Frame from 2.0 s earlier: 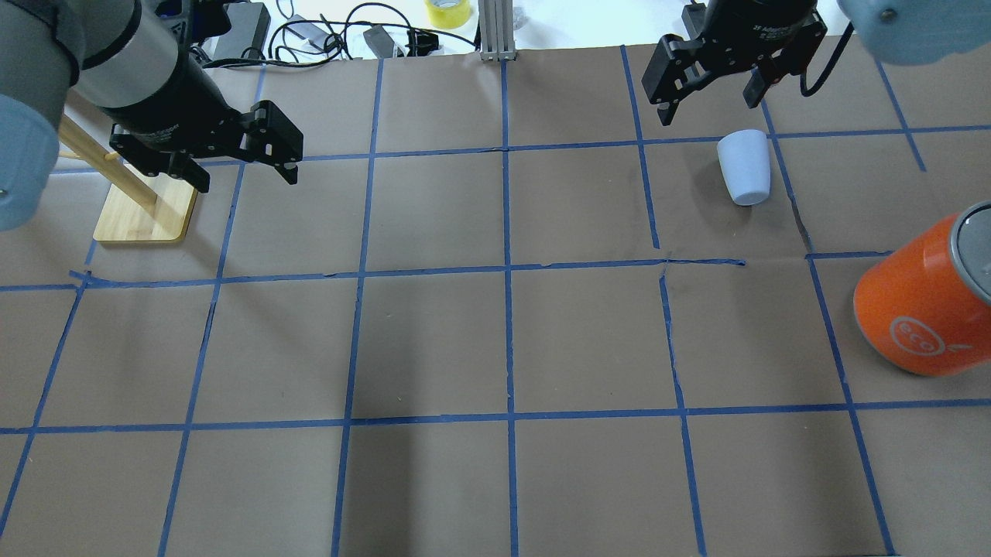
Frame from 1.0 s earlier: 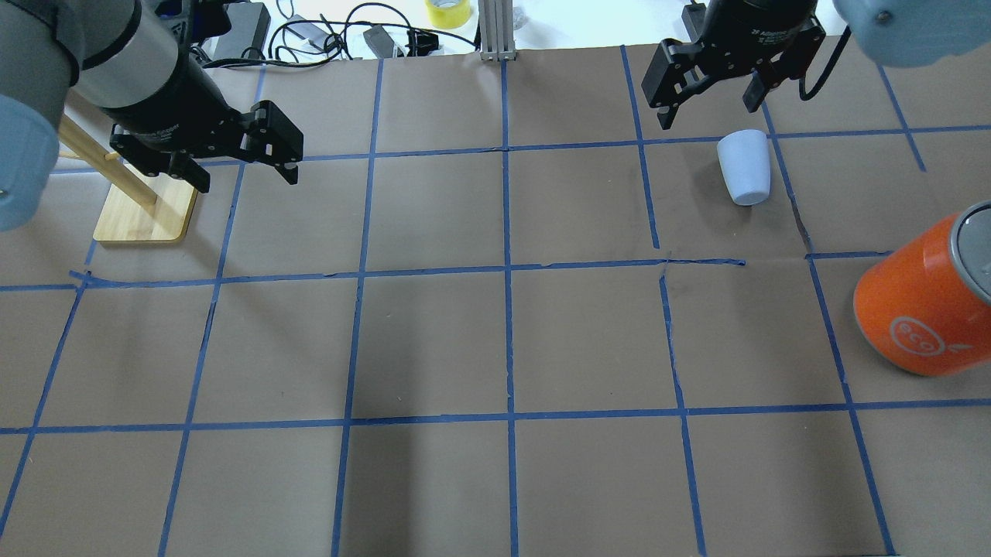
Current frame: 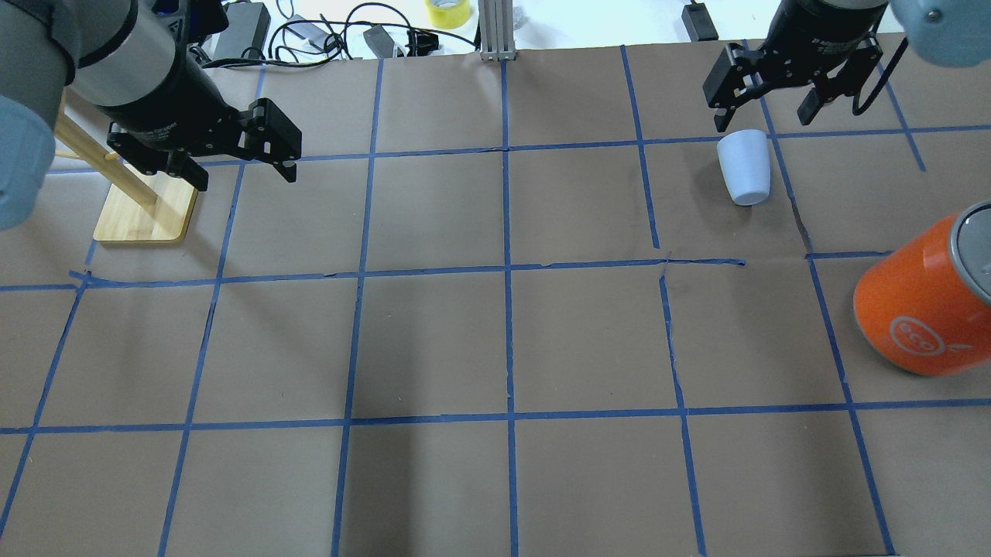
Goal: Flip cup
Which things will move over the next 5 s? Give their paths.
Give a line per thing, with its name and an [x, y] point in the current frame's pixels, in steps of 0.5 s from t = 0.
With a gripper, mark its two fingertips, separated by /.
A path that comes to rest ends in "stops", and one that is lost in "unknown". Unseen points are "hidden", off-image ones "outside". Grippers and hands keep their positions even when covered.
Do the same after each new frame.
pale blue cup: [745, 167] [745, 167] [745, 167] [745, 167] [744, 169] [743, 170] [742, 163] [717, 149] [659, 147] [604, 152] hidden
robot's right gripper: [722, 128]/[798, 123] [730, 141]/[798, 136] [735, 154]/[796, 149] [723, 168]/[779, 166] [717, 173]/[771, 173] [717, 169]/[770, 169] [723, 157]/[768, 156] [698, 141]/[744, 138] [623, 149]/[665, 133] [558, 171]/[591, 143] [513, 181]/[537, 144]

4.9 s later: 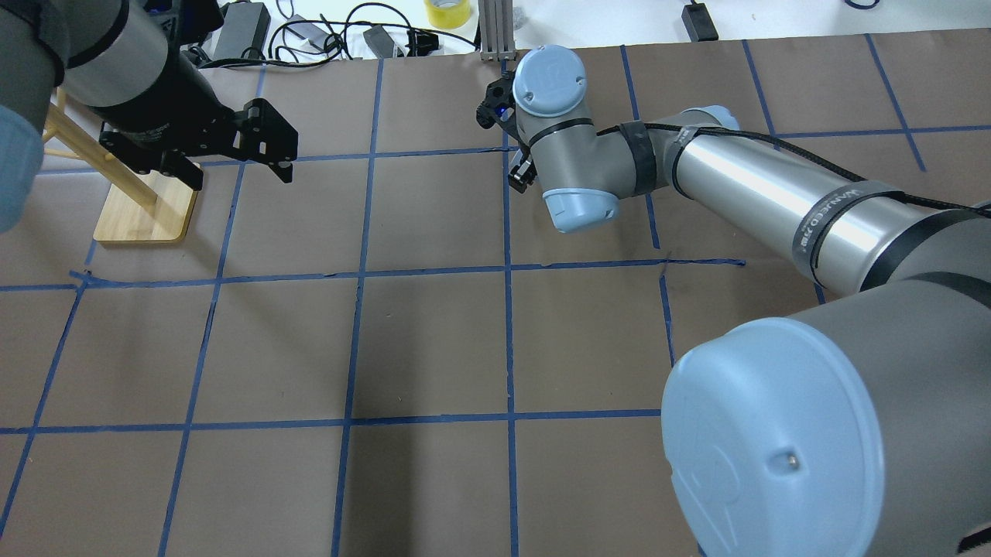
pale blue cup: hidden [486, 175] [468, 187] [455, 205] [432, 225] [421, 233] [412, 227] stops
robot's right gripper: [525, 179]/[551, 144] [483, 189]/[498, 148] [457, 205]/[468, 163] [438, 231]/[448, 189] [423, 240]/[433, 199] [409, 251]/[419, 207] [404, 253]/[417, 204] [418, 222]/[437, 172] [512, 166]/[541, 119] [663, 115]/[714, 85] [743, 94]/[817, 91]

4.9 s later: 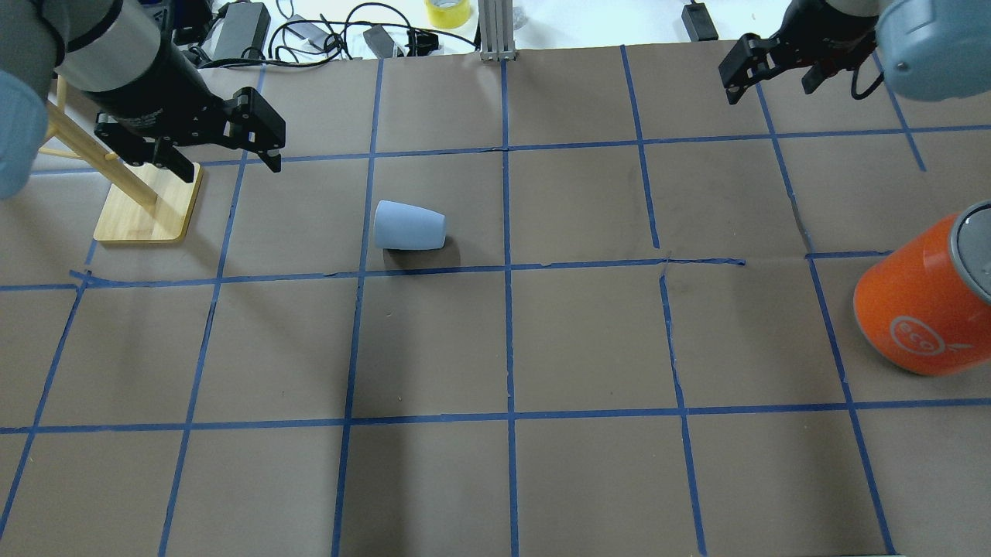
pale blue cup: [410, 226] [410, 227] [409, 228] [410, 229] [415, 220] [405, 197] [348, 166] [276, 149] [280, 161] [288, 169] [288, 169]
robot's left gripper: [196, 175]/[275, 165] [270, 184]/[331, 174] [338, 202]/[384, 195] [397, 214]/[430, 196] [427, 204]/[436, 197] [406, 166]/[408, 164] [315, 125]/[318, 124] [293, 136]/[296, 136] [291, 150]/[302, 151] [261, 143]/[314, 146] [216, 112]/[288, 116]
robot's right gripper: [731, 99]/[800, 89] [760, 87]/[844, 94] [743, 86]/[826, 104] [697, 107]/[775, 125] [686, 149]/[767, 152] [692, 159]/[773, 161] [693, 166]/[774, 167] stops

